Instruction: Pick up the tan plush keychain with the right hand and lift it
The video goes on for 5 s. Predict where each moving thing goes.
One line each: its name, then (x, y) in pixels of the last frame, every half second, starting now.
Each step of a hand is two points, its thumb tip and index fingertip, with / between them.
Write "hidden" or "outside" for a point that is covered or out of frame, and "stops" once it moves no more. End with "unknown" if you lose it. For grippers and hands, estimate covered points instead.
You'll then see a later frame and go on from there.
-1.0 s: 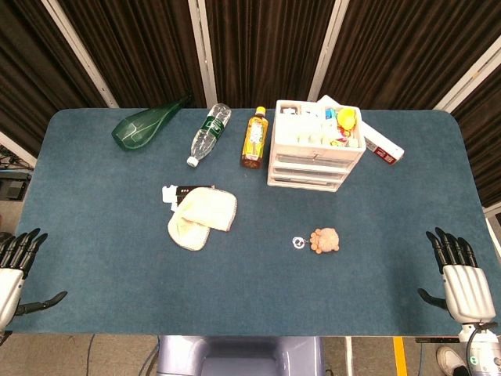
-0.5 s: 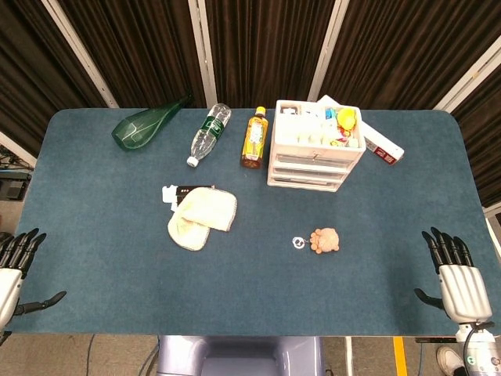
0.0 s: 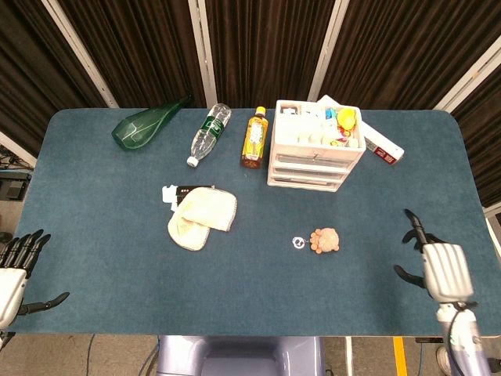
right robot hand: (395, 266)/(406, 210) (338, 257)/(336, 223) (307, 252)/(301, 232) (300, 250)/(295, 237) (301, 247)/(297, 238) (299, 245)/(297, 239) (298, 245)/(295, 240) (298, 244)/(295, 240) (297, 245)/(294, 241) (295, 245)/(293, 240) (294, 240)/(292, 235)

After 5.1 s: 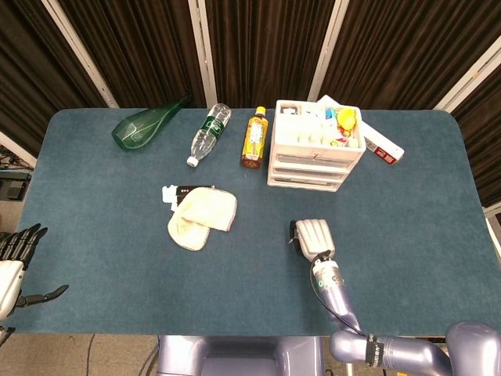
tan plush keychain: hidden hidden (301, 220) (305, 198) (302, 183) (301, 177) (305, 175) stops
right robot hand: (294, 239)/(291, 234) (294, 230)/(292, 226) (299, 210)/(297, 205) (305, 191)/(303, 185) (308, 177)/(306, 172) (310, 169)/(308, 164) (315, 165)/(313, 161) (321, 165)/(319, 161) (323, 171)/(322, 161) (321, 185)/(326, 151) (335, 194)/(348, 146)

